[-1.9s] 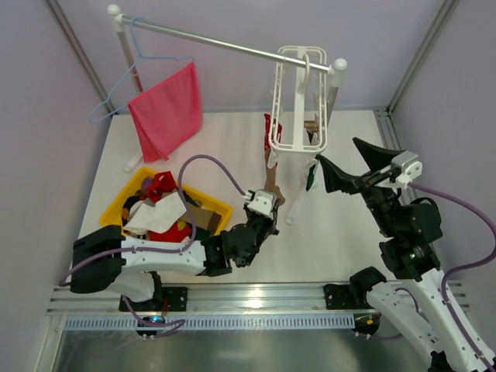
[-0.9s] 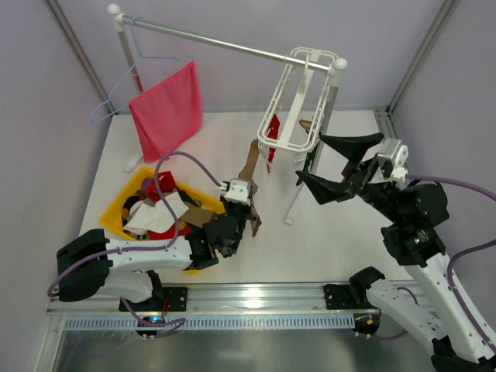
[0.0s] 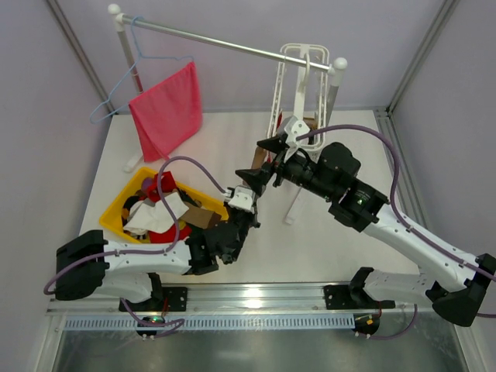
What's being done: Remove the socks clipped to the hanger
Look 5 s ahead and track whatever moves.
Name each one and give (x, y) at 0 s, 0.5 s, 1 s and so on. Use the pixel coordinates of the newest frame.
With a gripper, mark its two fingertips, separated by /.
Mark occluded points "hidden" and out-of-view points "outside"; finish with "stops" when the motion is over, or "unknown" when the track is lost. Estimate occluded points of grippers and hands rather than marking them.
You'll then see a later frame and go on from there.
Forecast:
brown sock: (254, 184) (256, 186) (263, 192) (268, 194) (269, 197) (273, 200) (277, 201) (279, 201) stops
red patterned sock: (276, 141) (274, 141) (273, 143) (273, 146) (271, 150) (273, 145) (275, 145) (275, 146) (274, 147) (274, 158) (274, 151)
robot's left gripper: (257, 191)/(257, 191) (260, 195)/(260, 195) (268, 202)/(268, 202) (272, 205)/(272, 205) (273, 207)/(273, 207) (279, 212)/(279, 212) stops
robot's right gripper: (237, 170)/(257, 144) (268, 158)/(297, 145) (257, 167)/(285, 148) (236, 173)/(261, 149) (252, 172)/(281, 156) (260, 169)/(291, 159) (268, 158)/(301, 154) (276, 154)/(300, 152) (285, 153)/(290, 152) (275, 151)/(304, 149) (273, 147)/(303, 145)

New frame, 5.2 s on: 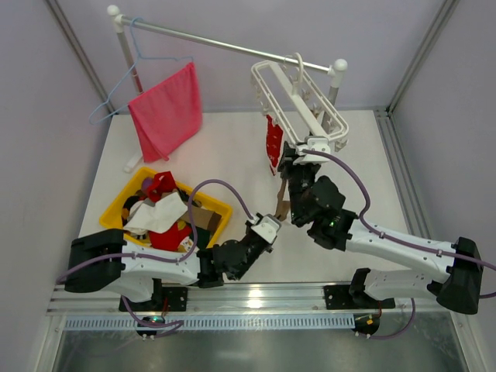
brown sock: (282, 200) (278, 210) (250, 199) (205, 182) (195, 198) (180, 205) (179, 207) (180, 209) (179, 209) (176, 208) (175, 208)
red patterned sock: (274, 144) (273, 143) (273, 147) (274, 150) (271, 143) (270, 149) (269, 154) (269, 151) (270, 149) (270, 146) (268, 143)
robot's left gripper: (281, 215)/(281, 215) (281, 216)/(281, 216) (251, 189)/(251, 190) (199, 176)/(199, 176) (188, 194)/(188, 194) (170, 205)/(170, 205) (159, 212)/(160, 211) (146, 214)/(168, 195) (139, 205)/(162, 186) (195, 173)/(224, 170) (241, 158)/(269, 166)
robot's right gripper: (287, 141)/(299, 141) (292, 137)/(299, 137) (278, 143)/(312, 142) (276, 146)/(312, 144) (276, 146)/(311, 144) (273, 146)/(308, 145) (272, 146)/(306, 144) (267, 150)/(301, 145) (261, 153)/(294, 144) (240, 169)/(269, 151) (277, 159)/(308, 139)

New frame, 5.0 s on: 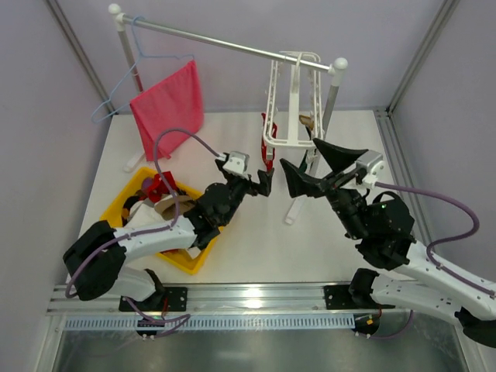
dark green sock: (307, 150) (304, 149) (303, 148) (300, 148) (295, 150) (290, 152) (284, 157) (281, 166) (285, 172) (288, 173) (293, 175)
red patterned sock: (268, 143) (269, 140) (268, 139) (267, 139) (268, 139) (268, 138) (254, 144) (245, 148) (265, 136) (266, 136) (268, 138)
white clip hanger: (294, 100) (294, 98) (294, 98) (294, 98) (291, 100) (289, 102) (278, 104) (273, 105) (288, 100) stops
robot's left gripper: (245, 159)/(273, 168) (282, 169)/(308, 183) (277, 153)/(303, 163) (287, 152)/(312, 162) (304, 158)/(304, 158) (293, 163)/(293, 163) (272, 168)/(272, 168) (278, 180)/(278, 180) (281, 183)/(281, 183) (287, 187)/(287, 187) (291, 187)/(291, 187)
robot's right gripper: (282, 157)/(313, 138) (340, 127)/(377, 131) (333, 122)/(367, 128) (334, 120)/(365, 126) (334, 123)/(366, 129) (336, 123)/(368, 129) (319, 125)/(349, 126) (304, 128)/(333, 127) (294, 134)/(324, 129) stops

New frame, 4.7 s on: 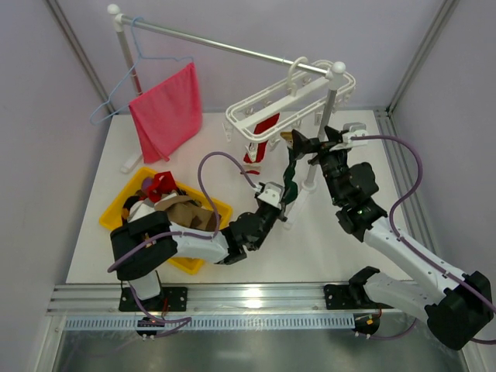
dark green sock: (291, 174) (294, 177) (298, 178) (297, 177) (295, 176) (295, 177) (296, 177) (294, 190) (277, 190) (235, 190) (208, 206)
red patterned sock: (260, 143) (275, 133) (257, 152) (277, 129) (259, 145) (274, 129) (262, 145) (263, 142) (263, 137) (270, 135) (259, 148)
robot's left gripper: (289, 187)/(290, 187) (294, 189)/(294, 190) (298, 193)/(298, 193) (295, 192)/(295, 192) (295, 192)/(295, 192) (295, 192)/(295, 192) (295, 192)/(295, 192) (295, 193)/(295, 193) (274, 178)/(274, 178) (237, 178)/(237, 178) (198, 198)/(198, 198)
robot's right gripper: (294, 130)/(325, 126) (288, 133)/(317, 129) (289, 126)/(309, 123) (296, 123)/(303, 122) (293, 120)/(321, 117) (286, 125)/(313, 122) (304, 119)/(311, 119) (303, 119)/(313, 119) (294, 124)/(328, 125) (297, 125)/(332, 127) (309, 122)/(343, 127)

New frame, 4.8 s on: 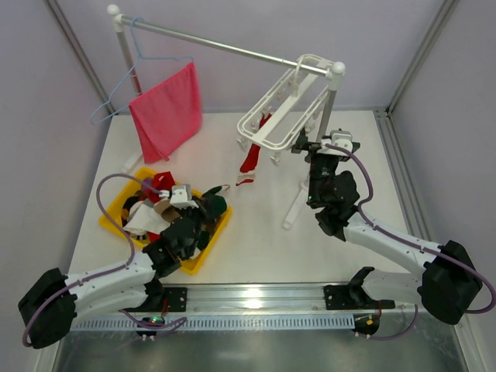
dark green sock: (214, 203) (195, 211) (189, 215) (188, 218) (188, 219) (188, 219) (188, 219) (189, 225) stops
red patterned sock: (253, 152) (271, 140) (274, 136) (273, 138) (260, 148) (278, 143) (260, 160) (269, 153) (269, 148) (278, 141) (269, 148)
robot's left gripper: (211, 194)/(211, 194) (181, 208)/(182, 208) (174, 213)/(174, 213) (166, 217)/(180, 212) (159, 216)/(185, 205) (162, 206)/(190, 196) (203, 177)/(229, 175) (247, 156)/(271, 160) (259, 157)/(281, 162) (275, 153)/(278, 154) (270, 153)/(270, 153)
robot's right gripper: (305, 124)/(339, 128) (308, 123)/(342, 128) (308, 123)/(341, 128) (309, 123)/(341, 128) (312, 124)/(344, 129) (331, 125)/(364, 134) (348, 126)/(380, 139) (350, 127)/(381, 140) (346, 128)/(376, 140) (345, 128)/(375, 140) (348, 128)/(379, 140)

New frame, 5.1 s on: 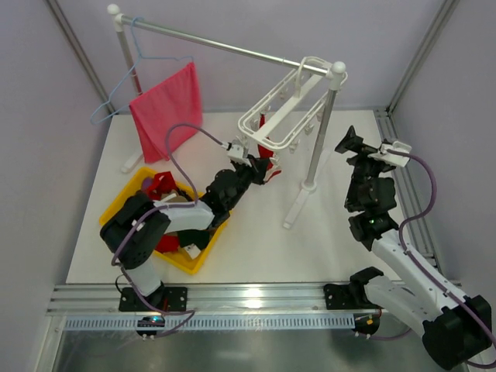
red patterned sock: (267, 150) (260, 153) (250, 164) (244, 167) (246, 169) (245, 168) (244, 167) (241, 166) (231, 163) (227, 163) (231, 164)
white clip hanger: (291, 104) (290, 104) (293, 108) (296, 109) (292, 109) (291, 110) (290, 110) (285, 107) (270, 102) (251, 99) (254, 97)
robot's left gripper: (269, 158)/(269, 158) (262, 166)/(262, 166) (248, 184)/(248, 184) (234, 183)/(234, 183) (236, 185)/(236, 185) (234, 185)/(235, 185) (233, 185)/(233, 186) (230, 184)/(230, 184) (225, 183)/(225, 183) stops
robot's right gripper: (353, 126)/(384, 139) (322, 130)/(357, 132) (328, 127)/(365, 129) (343, 122)/(381, 124) (296, 87)/(335, 81) (280, 87)/(315, 82) (290, 81)/(310, 79) (282, 75)/(287, 74) (262, 70)/(267, 69) (243, 70)/(247, 68) (244, 84)/(274, 75)

